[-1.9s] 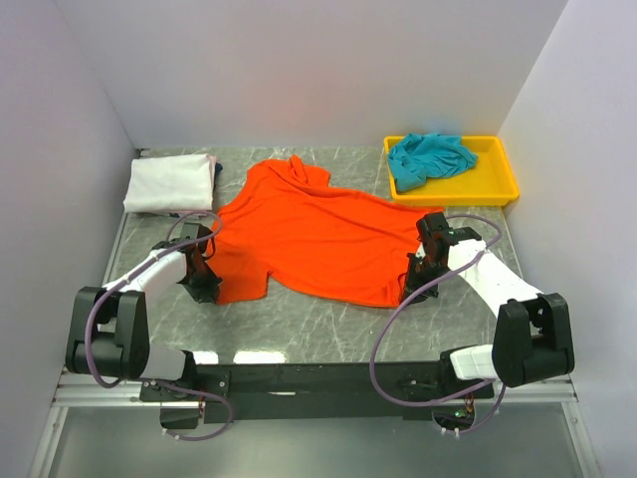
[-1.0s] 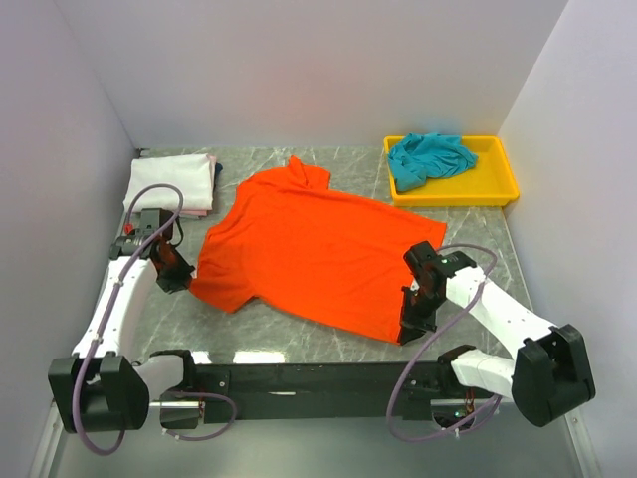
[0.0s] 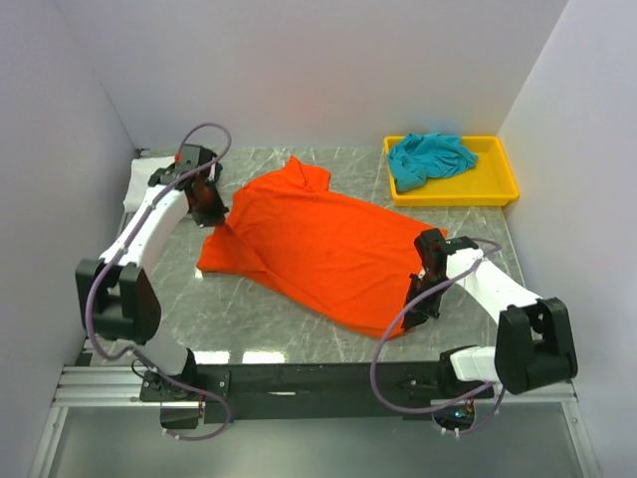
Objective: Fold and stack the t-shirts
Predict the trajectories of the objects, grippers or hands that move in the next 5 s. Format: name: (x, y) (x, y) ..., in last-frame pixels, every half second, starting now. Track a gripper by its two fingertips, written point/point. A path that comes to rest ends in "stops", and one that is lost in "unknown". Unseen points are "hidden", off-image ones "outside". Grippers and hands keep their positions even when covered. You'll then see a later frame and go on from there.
robot's left gripper: (222, 224)/(222, 224) (249, 193)/(249, 193) (253, 189)/(253, 189) (253, 188)/(253, 188) (258, 187)/(258, 187) (257, 187)/(278, 181) (216, 225)/(232, 218) (213, 248)/(228, 240) (211, 251)/(224, 244) (217, 247)/(222, 244) (212, 244)/(212, 244)
robot's right gripper: (403, 328)/(403, 328) (405, 304)/(405, 304) (411, 292)/(411, 292) (420, 292)/(420, 292) (423, 289)/(423, 289) (415, 271)/(430, 279) (409, 308)/(424, 315) (408, 313)/(418, 319) (413, 320)/(413, 320) stops

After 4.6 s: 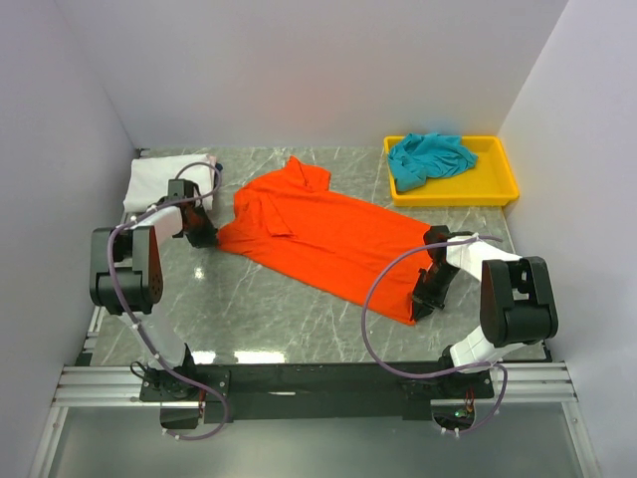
robot's left gripper: (218, 243)/(218, 243) (209, 246)/(209, 246) (188, 245)/(207, 236) (249, 238)/(266, 231) (255, 242)/(271, 234) (255, 242)/(271, 235) (256, 241)/(271, 234) (258, 240)/(273, 233) (259, 235)/(274, 227) (265, 240)/(276, 234) (267, 244)/(274, 240)
robot's right gripper: (413, 320)/(413, 320) (417, 323)/(417, 323) (413, 311)/(428, 317) (416, 290)/(428, 295) (415, 288)/(425, 292) (427, 297)/(427, 297) (432, 285)/(442, 288) (408, 297)/(415, 301) (415, 296)/(422, 299) stops

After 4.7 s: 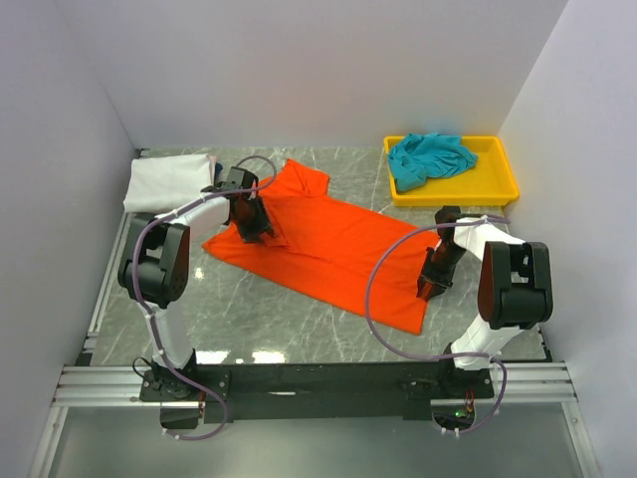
orange t-shirt: (322, 247) (322, 247) (322, 247) (322, 247) (322, 247) (322, 247) (320, 250) (317, 263) (318, 272) (318, 274) (318, 281)
robot's left gripper: (263, 242)/(275, 236) (271, 241)/(273, 240) (287, 228)/(287, 228) (300, 228)/(300, 228) (296, 228)/(314, 221) (252, 216)/(271, 205) (248, 239)/(268, 227) (238, 264)/(259, 250) (238, 284)/(262, 270) (254, 253)/(276, 240) (249, 266)/(272, 253)
robot's right gripper: (419, 296)/(426, 299) (419, 295)/(425, 298) (419, 296)/(425, 299) (419, 296)/(425, 299) (419, 296)/(425, 299) (423, 274)/(429, 277) (401, 295)/(408, 298) (408, 306)/(414, 309) (412, 303)/(418, 306) (406, 288)/(413, 291) (410, 304)/(416, 307)

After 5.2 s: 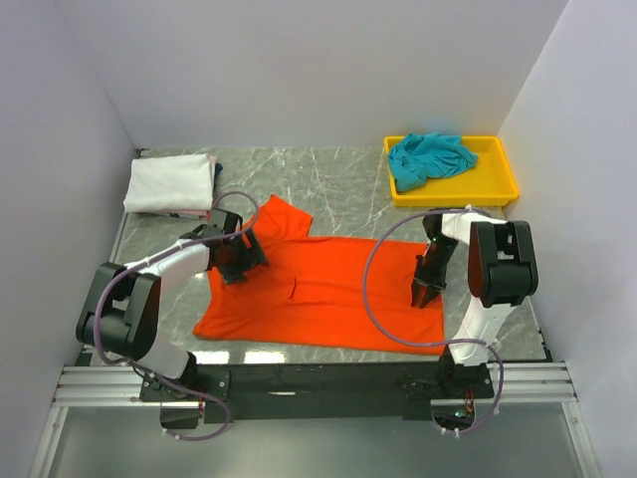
orange t-shirt: (318, 286) (319, 294) (320, 296) (320, 296) (320, 296) (320, 296) (320, 296) (320, 296) (318, 291) (317, 285) (317, 269)
robot's left gripper: (247, 279)/(269, 265) (243, 299)/(266, 284) (250, 235)/(275, 222) (247, 216)/(271, 203) (247, 216)/(271, 202) (248, 214)/(272, 201) (251, 209)/(270, 201) (258, 211)/(268, 207) (265, 209)/(265, 209) (269, 195)/(269, 195) (274, 170)/(274, 170)
robot's right gripper: (414, 305)/(420, 308) (415, 307)/(422, 310) (422, 255)/(429, 258) (427, 237)/(435, 240) (426, 239)/(434, 242) (429, 242)/(431, 243) (429, 243)/(429, 243) (428, 244)/(428, 244) (428, 244)/(428, 244) (427, 245)/(427, 245) (430, 218)/(430, 218)

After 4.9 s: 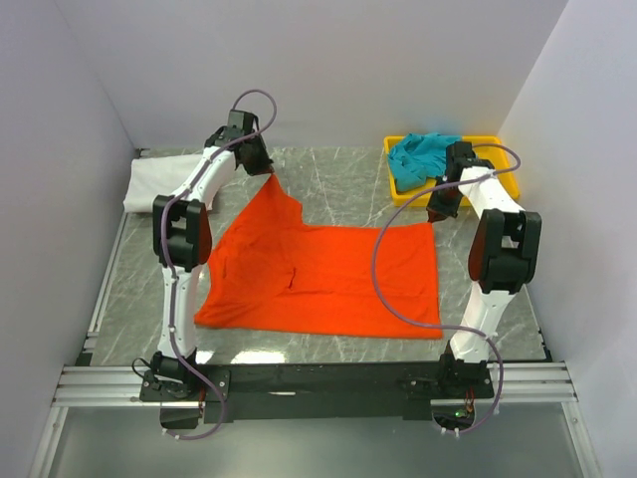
orange t-shirt: (317, 270) (317, 264) (319, 269) (320, 276) (320, 281) stops
robot's left gripper: (273, 171)/(273, 171) (268, 172)/(268, 172) (258, 206)/(258, 206) (237, 227)/(237, 227) (234, 247)/(234, 247) (232, 272)/(236, 270) (228, 282)/(247, 270) (215, 270)/(229, 260) (214, 276)/(229, 267) (216, 278)/(230, 270) (218, 281)/(232, 273)
robot's right gripper: (430, 222)/(430, 222) (430, 216)/(430, 216) (433, 231)/(433, 231) (436, 251)/(436, 251) (439, 264)/(439, 264) (441, 272)/(442, 272) (427, 254)/(437, 257) (320, 243)/(328, 242) (272, 258)/(280, 256) (265, 253)/(271, 251) (268, 265)/(273, 263)

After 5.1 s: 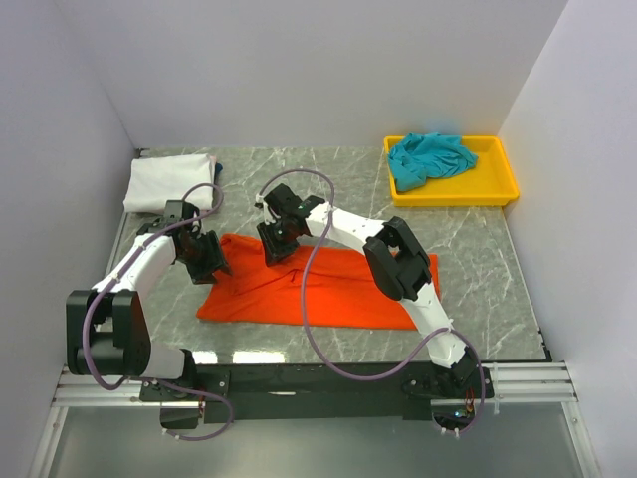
robot's left gripper: (218, 281)/(232, 273) (223, 285)/(233, 279) (230, 291)/(239, 285) (238, 295)/(243, 291) (243, 293)/(243, 293) (242, 293)/(242, 293) (248, 303)/(248, 303) (245, 314)/(254, 306) (236, 265)/(247, 255) (225, 251)/(237, 243) (226, 248)/(231, 245)
robot's right gripper: (268, 265)/(273, 262) (273, 264)/(273, 264) (277, 266)/(277, 266) (276, 266)/(276, 266) (278, 268)/(278, 268) (286, 276)/(286, 276) (288, 279)/(288, 279) (295, 288)/(295, 288) (308, 287)/(312, 284) (339, 256)/(345, 255) (365, 264)/(371, 264)

